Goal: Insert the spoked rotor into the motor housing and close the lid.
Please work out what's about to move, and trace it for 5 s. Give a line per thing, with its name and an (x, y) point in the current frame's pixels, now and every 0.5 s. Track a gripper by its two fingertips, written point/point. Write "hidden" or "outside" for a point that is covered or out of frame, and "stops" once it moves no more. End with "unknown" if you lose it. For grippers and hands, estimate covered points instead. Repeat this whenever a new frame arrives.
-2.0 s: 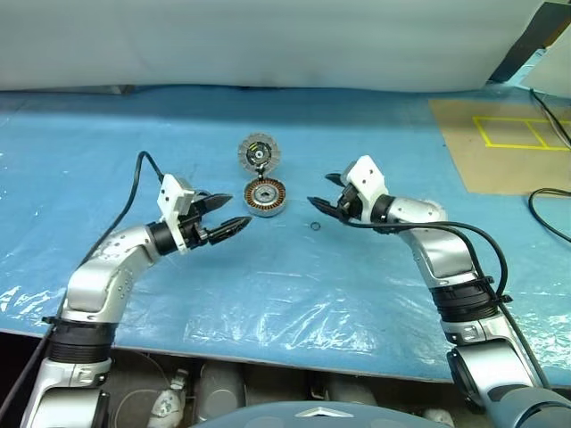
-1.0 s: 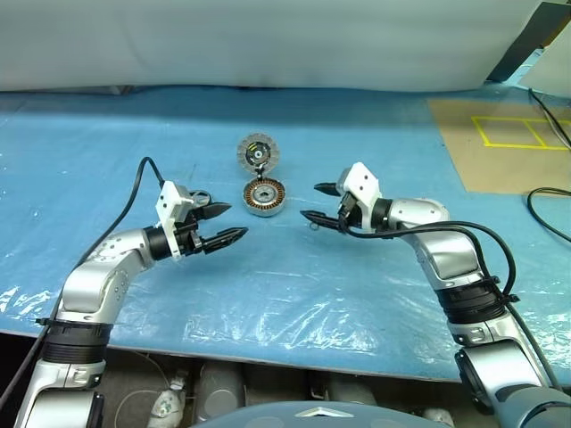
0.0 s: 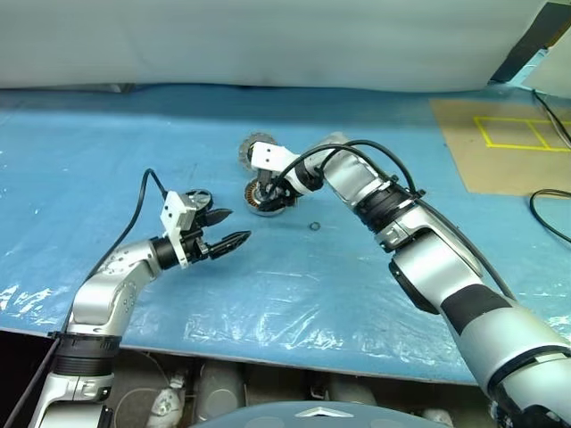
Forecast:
motor housing with copper coils: (265, 197) (265, 197) (265, 197) (265, 199) (267, 202) (273, 212) (265, 227) (265, 230) (270, 230) (265, 231) (265, 231)
round grey motor lid: (259, 153) (261, 153) (262, 154) (263, 154) (266, 157) (274, 166) (264, 181) (262, 182) (269, 182) (263, 183) (263, 183)
left gripper: (233, 210)/(252, 233) (231, 216)/(251, 237) (232, 225)/(252, 246) (234, 226)/(254, 248) (235, 225)/(255, 246) (238, 226)/(258, 248) (242, 225)/(259, 248) (243, 220)/(260, 244) (240, 223)/(256, 246) (241, 217)/(256, 241) (240, 224)/(256, 248)
right gripper: (257, 183)/(258, 209) (255, 185)/(258, 210) (252, 182)/(252, 208) (261, 190)/(264, 219) (263, 194)/(267, 221) (269, 203)/(272, 229) (262, 220)/(265, 248) (260, 205)/(260, 235) (303, 197)/(298, 224) (327, 216)/(310, 235) (321, 216)/(303, 235)

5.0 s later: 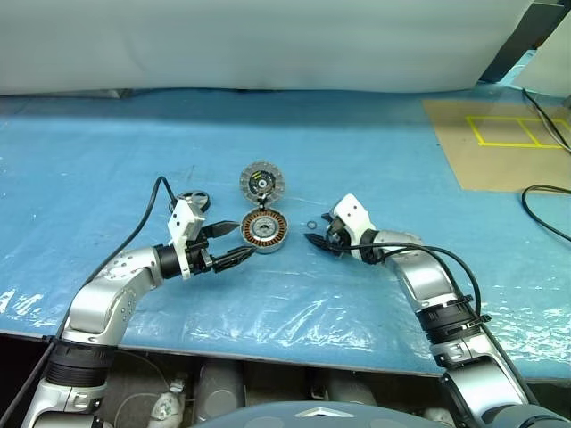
small black ring: (313, 225) (313, 225) (290, 224) (269, 228) stops
right gripper: (321, 216)/(303, 235) (315, 220)/(310, 226) (290, 219)/(288, 225) (269, 224)/(268, 230) (265, 224)/(263, 231) (266, 219)/(263, 232) (264, 207)/(259, 227) (263, 216)/(261, 222) (261, 217)/(259, 222) (259, 219)/(257, 223) (256, 202)/(255, 206)

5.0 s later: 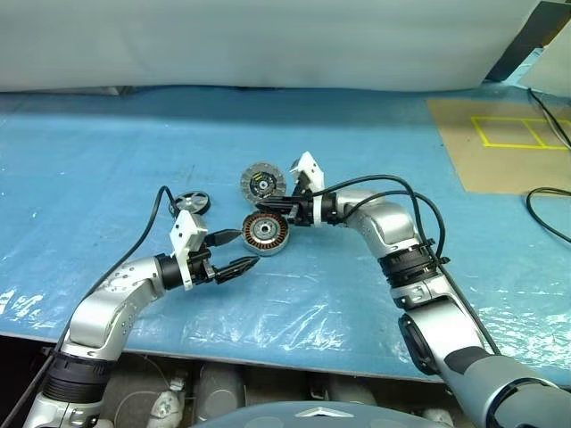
left gripper: (242, 232)/(260, 258) (243, 232)/(260, 258) (243, 232)/(260, 258) (236, 220)/(254, 245) (203, 175)/(224, 196) (199, 179)/(212, 202) (195, 182)/(200, 207) (194, 178)/(198, 202) (192, 182)/(202, 205) (194, 184)/(203, 208) (196, 186)/(203, 207)
right gripper: (256, 202)/(255, 206) (264, 218)/(262, 221) (257, 221)/(256, 226) (258, 210)/(256, 214) (282, 208)/(280, 212) (299, 219)/(298, 222) (317, 230)/(315, 232) (322, 234)/(320, 236) (325, 239)/(323, 243) stops

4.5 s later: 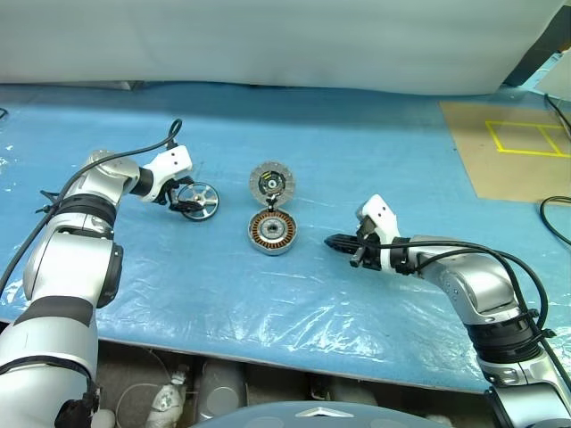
spoked rotor: (198, 202) (198, 202) (198, 202) (195, 204) (193, 208) (208, 209) (244, 208) (267, 215) (265, 220) (268, 223) (272, 227)
left gripper: (194, 184)/(203, 208) (196, 186)/(203, 207) (197, 188)/(202, 207) (199, 192)/(202, 210) (199, 196)/(200, 212) (212, 196)/(214, 209) (244, 195)/(246, 207) (268, 202)/(269, 215) (265, 203)/(267, 218) (262, 197)/(266, 213) (259, 190)/(266, 209)
right gripper: (326, 238)/(324, 242) (326, 239)/(325, 243) (327, 240)/(325, 244) (329, 243)/(327, 246) (330, 243)/(328, 246) (331, 243)/(329, 245) (332, 240)/(330, 243) (333, 240)/(332, 243) (330, 236)/(328, 239) (316, 223)/(314, 226) (302, 210)/(299, 213)

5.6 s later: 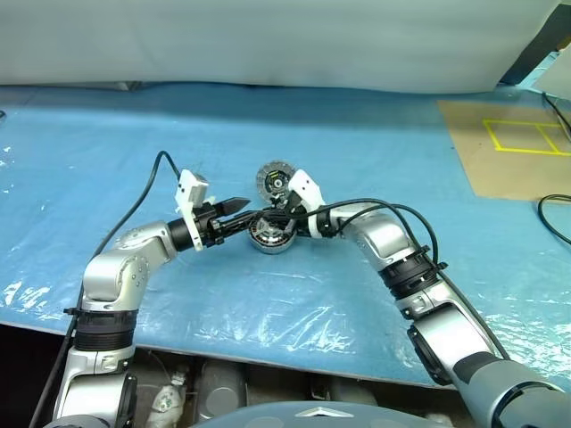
motor housing with copper coils: (272, 232) (269, 231) (270, 231) (273, 232) (271, 236) (267, 238) (265, 238) (263, 238) (261, 239) stops
round grey motor lid: (278, 182) (275, 182) (276, 182) (282, 184) (292, 193) (296, 199) (294, 198) (285, 205) (269, 224) (257, 235) (257, 235)
spoked rotor: (272, 227) (269, 227) (269, 227) (273, 227) (271, 231) (266, 235) (264, 234) (262, 234) hidden hidden hidden
left gripper: (251, 201)/(261, 213) (244, 188)/(256, 200) (230, 155)/(245, 160) (243, 143)/(248, 145) (287, 163)/(292, 168) (277, 178)/(280, 183) (255, 168)/(259, 172) (242, 173)/(247, 175) (236, 174)/(241, 175) (234, 178)/(238, 179) (229, 193)/(234, 194)
right gripper: (263, 211)/(261, 215) (266, 211)/(264, 215) (296, 201)/(293, 204) (317, 213)/(314, 216) (332, 229)/(329, 232) (338, 227)/(335, 230) (318, 199)/(315, 202) (283, 183)/(280, 187) (266, 201)/(263, 205) (251, 207)/(248, 210) (257, 195)/(253, 204)

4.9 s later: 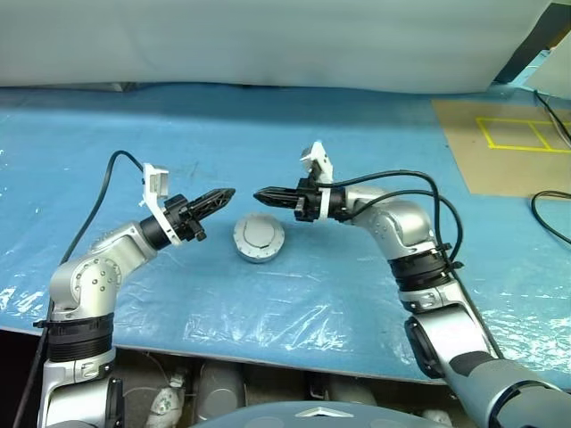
left gripper: (231, 189)/(236, 190) (221, 208)/(226, 209) (212, 213)/(217, 214) (214, 213)/(219, 213) (229, 218)/(234, 219) (244, 223)/(248, 226) (237, 224)/(242, 226) (241, 233)/(245, 236) stops
right gripper: (255, 193)/(253, 196) (267, 206)/(253, 234) (258, 214)/(250, 248) (250, 216)/(245, 247) (252, 215)/(246, 246) (254, 215)/(247, 245) (255, 215)/(248, 244) (258, 216)/(250, 246) (272, 207)/(260, 238) (289, 196)/(276, 214) (281, 221)/(276, 228)

